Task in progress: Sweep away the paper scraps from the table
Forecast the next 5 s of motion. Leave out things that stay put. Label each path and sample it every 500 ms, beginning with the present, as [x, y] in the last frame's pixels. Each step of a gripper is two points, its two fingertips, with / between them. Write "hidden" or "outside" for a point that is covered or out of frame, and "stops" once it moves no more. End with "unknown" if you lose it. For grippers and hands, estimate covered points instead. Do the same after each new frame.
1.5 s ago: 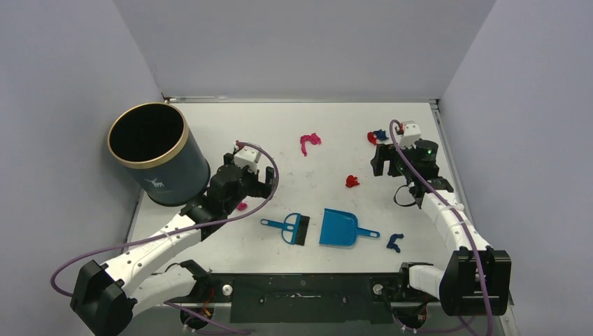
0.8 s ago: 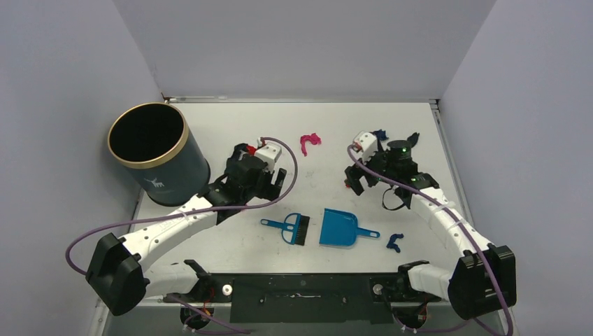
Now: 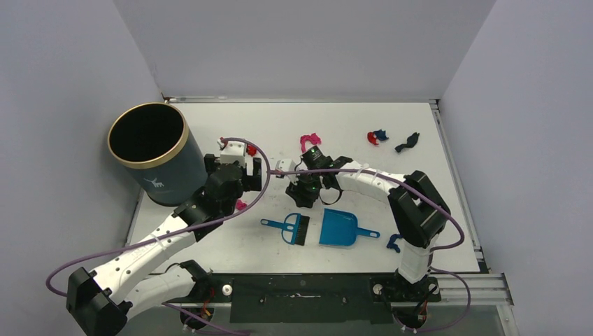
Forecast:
blue hand brush: [287, 228] [287, 228] [287, 228] [289, 225] [301, 206] [309, 186] [320, 167] [319, 165] [317, 167] [315, 174] [311, 179]
robot's left gripper: [225, 166]/[257, 168] [215, 164]/[247, 162] [210, 164]/[241, 160] [208, 164]/[239, 159] [208, 164]/[240, 159] [247, 167]/[273, 170] [287, 182]/[301, 185] [300, 188]/[309, 190] [298, 179]/[304, 179] [303, 182]/[305, 182] [305, 186]/[307, 186]
robot's right gripper: [298, 205]/[301, 194] [292, 209]/[295, 199] [293, 213]/[295, 204] [294, 214]/[295, 209] [311, 194]/[312, 193] [320, 182]/[321, 180] [332, 166]/[334, 165] [332, 164]/[334, 163] [328, 168]/[330, 167] [319, 177]/[321, 176] [317, 178]/[326, 173]

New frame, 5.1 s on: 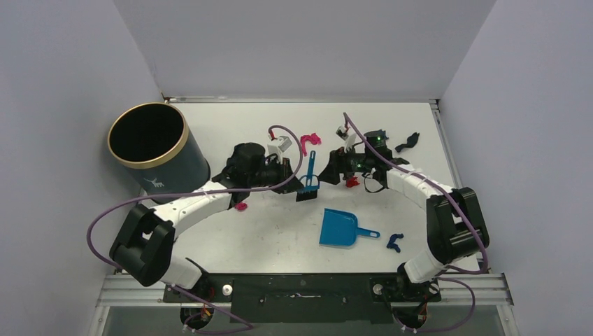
blue hand brush: [309, 178] [308, 203] [308, 220] [310, 226] [312, 228] [312, 228] [315, 221] [318, 212] [320, 207] stops
robot's left gripper: [302, 185]/[303, 186] [294, 209]/[296, 210] [299, 224]/[300, 226] [301, 229]/[302, 230] [303, 230]/[304, 232] [304, 230]/[305, 232] [302, 216]/[306, 225] [300, 210]/[307, 222] [301, 211]/[306, 220] [303, 215]/[304, 217] [306, 223]/[307, 224]
robot's right gripper: [318, 177]/[329, 170] [329, 186]/[336, 167] [332, 200]/[337, 179] [335, 207]/[337, 187] [332, 220]/[328, 201] [329, 214]/[328, 209] [331, 208]/[331, 205] [334, 199]/[334, 197] [337, 193]/[337, 191] [339, 192]/[339, 190] [337, 216]/[334, 196]

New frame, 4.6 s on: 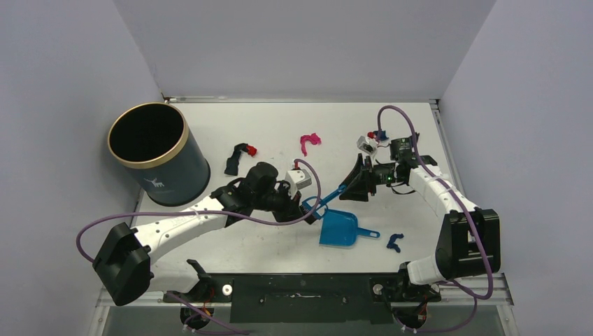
blue hand brush: [322, 204] [323, 209] [323, 214] [323, 218] [323, 215] [323, 213] [322, 211] [327, 193] [361, 156] [372, 147] [373, 146]
robot's left gripper: [303, 216]/[304, 217] [306, 225]/[307, 226] [305, 228]/[306, 229] [305, 226]/[305, 227] [304, 224]/[304, 225] [303, 223]/[304, 224] [303, 221]/[303, 223] [290, 198]/[301, 209] [317, 228]/[334, 236] [333, 243]/[347, 248] [329, 246]/[346, 252]
robot's right gripper: [339, 196]/[339, 187] [335, 220]/[331, 201] [338, 209]/[336, 196] [338, 206]/[337, 195] [338, 204]/[337, 196] [337, 204]/[336, 197] [336, 204]/[335, 199] [343, 189]/[344, 187] [371, 159]/[374, 158] [382, 152]/[385, 151] [383, 152]/[386, 151]

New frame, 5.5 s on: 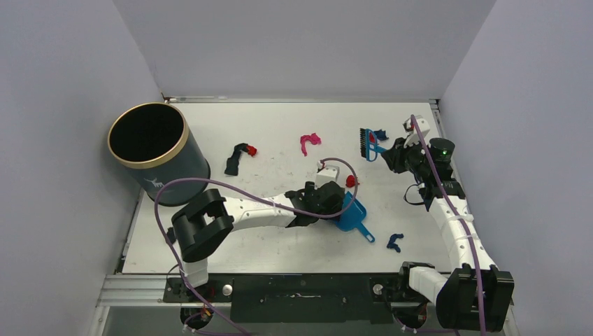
blue hand brush: [373, 146] [374, 146] [374, 146] [372, 147] [370, 149] [369, 150] [369, 151] [369, 151] [348, 155] [288, 186] [223, 222]
blue dustpan: [350, 215] [350, 215] [347, 221] [333, 220] [324, 218] [324, 216] [324, 216] [324, 216] [291, 177] [234, 148] [165, 146]
robot's left gripper: [319, 206]/[337, 210] [321, 216]/[335, 218] [325, 215]/[328, 216] [314, 208]/[316, 209] [313, 211]/[327, 223] [302, 223]/[316, 234] [304, 229]/[315, 238] [306, 233]/[312, 237] [286, 195]/[292, 198] [230, 178]/[236, 179] [173, 177]/[179, 175]
robot's right gripper: [383, 153]/[387, 151] [384, 152]/[388, 151] [384, 152]/[387, 151] [383, 153]/[386, 152] [381, 155]/[384, 154] [380, 156]/[383, 155] [380, 157]/[383, 156] [380, 157]/[383, 156] [377, 157]/[381, 156] [298, 175]/[299, 172] [241, 213]/[242, 211]

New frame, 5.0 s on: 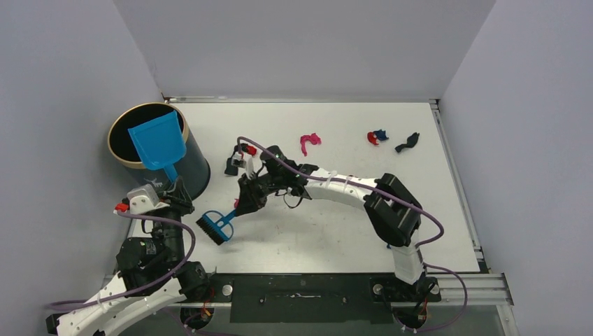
blue hand brush: [219, 224] [205, 226] [192, 229] [249, 194] [309, 180] [361, 191] [405, 206] [403, 229] [389, 222] [370, 172] hidden
blue dustpan: [159, 146] [158, 142] [158, 139] [158, 138] [167, 138] [181, 136] [192, 137] [196, 137] [207, 139] [220, 142] [247, 149]
small pink paper scrap: [241, 205] hidden hidden [274, 199] stops
twisted blue paper scrap: [395, 242] [395, 242] [395, 242] [395, 242] [395, 242] [395, 242] [395, 242] [393, 243] [378, 229] [358, 187] [357, 181]
robot's left gripper: [172, 177]/[179, 175] [162, 174]/[169, 171] [172, 169]/[179, 166] [173, 169]/[180, 166] [176, 168]/[182, 166] [186, 166]/[193, 164] [197, 166]/[204, 165] [199, 166]/[206, 165] [207, 166]/[213, 166] [216, 167]/[222, 167] [236, 171]/[242, 172]
robot's right gripper: [235, 213]/[236, 211] [194, 219]/[196, 219] [198, 226]/[201, 226] [260, 188]/[263, 189] [313, 143]/[316, 144] [365, 169]/[367, 167] [414, 206]/[415, 201] [411, 230]/[411, 226] [396, 219]/[396, 215] [374, 169]/[376, 166] [406, 142]/[408, 139]

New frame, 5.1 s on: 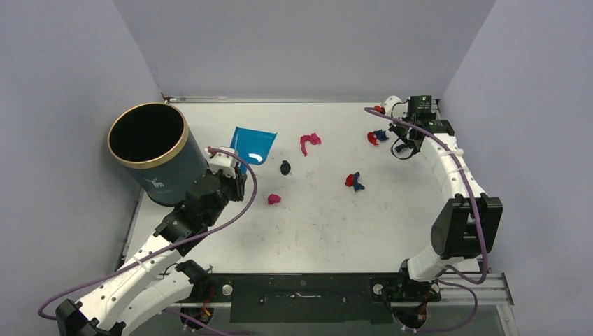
blue hand brush: hidden [391, 137] [366, 175] [371, 155] [344, 174] [323, 192] [359, 153] [379, 138] [360, 160] [342, 183] [326, 201]
blue dustpan: [251, 150] [283, 173] [296, 193] [304, 211] [308, 215] stops
crumpled red paper scrap: [350, 180] [350, 180] [343, 184] [342, 185] [332, 194] [323, 217] [329, 214] [331, 216] [326, 229] [321, 243] [317, 255]
twisted blue paper scrap: [358, 181] [358, 181] [347, 189] [346, 189] [337, 199] [335, 213] [338, 213] [339, 214] [338, 224] [338, 234] [337, 242]
long black paper scrap: [406, 144] hidden [354, 187] [354, 185] [343, 197] [316, 214] [318, 213] [320, 213] [322, 219] [324, 225] [325, 231]
curved red paper scrap: [372, 138] [372, 138] hidden hidden hidden hidden hidden [372, 139] [353, 167] [334, 195] [317, 217]
crumpled dark blue paper scrap: [381, 135] [381, 135] hidden hidden hidden hidden hidden [381, 135] [363, 151] [346, 168] [331, 182]
robot's left gripper: [239, 173]/[245, 174] [265, 190]/[270, 193] [276, 205]/[281, 208] [283, 218]/[287, 222] [288, 224]/[291, 228] stops
robot's right gripper: [411, 139]/[414, 136] [408, 148]/[410, 145] [369, 175]/[372, 171] [374, 155]/[377, 153] [350, 170]/[353, 168] [332, 183]/[334, 182] [367, 149]/[370, 148] [380, 133]/[383, 131] [362, 149]/[365, 146] [339, 189]/[341, 187] [337, 191]/[339, 189]

